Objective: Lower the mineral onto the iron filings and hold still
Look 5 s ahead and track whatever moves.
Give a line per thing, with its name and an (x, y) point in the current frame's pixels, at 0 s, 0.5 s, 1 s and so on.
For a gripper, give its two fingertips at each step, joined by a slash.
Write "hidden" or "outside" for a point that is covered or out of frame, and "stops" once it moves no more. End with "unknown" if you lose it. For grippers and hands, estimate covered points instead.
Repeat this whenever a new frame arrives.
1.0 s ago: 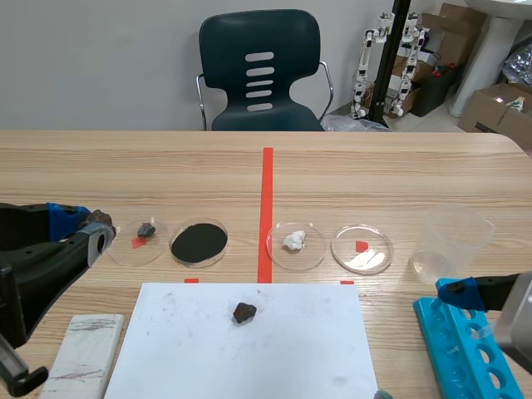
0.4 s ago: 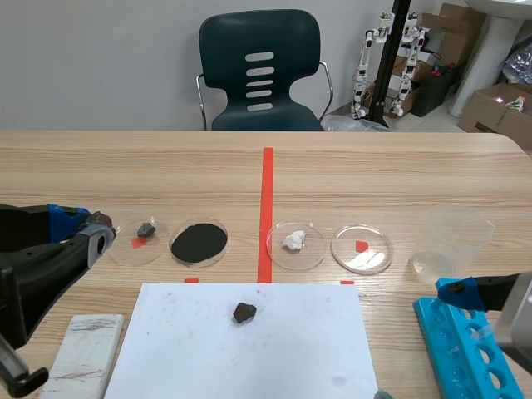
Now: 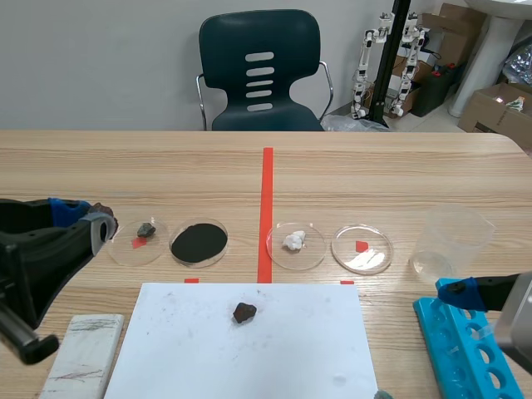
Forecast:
dark brown mineral: (102, 217) hidden hidden hidden hidden (194, 242) (194, 242) hidden hidden (179, 153) (171, 233)
robot's left gripper: (88, 213)/(98, 218) (141, 234)/(150, 236) (173, 204)/(181, 203) (186, 213)/(194, 211) (189, 227)/(196, 225) (191, 235)/(198, 234) (189, 235)/(197, 233) (171, 191)/(180, 190) (152, 131)/(162, 132) (171, 156)/(182, 161) (163, 232)/(173, 239)

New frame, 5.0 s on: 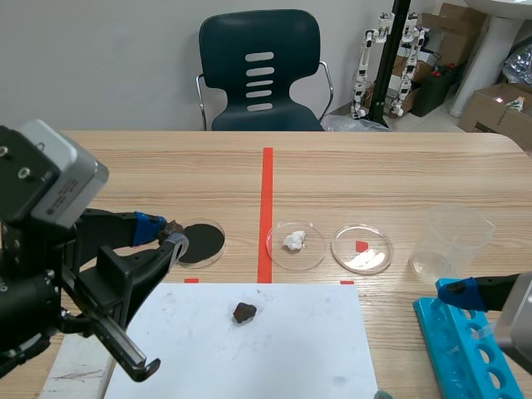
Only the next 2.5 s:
dark brown mineral: (171, 233) (169, 259) stops
robot's left gripper: (163, 232)/(173, 239) (161, 255)/(171, 263) stops

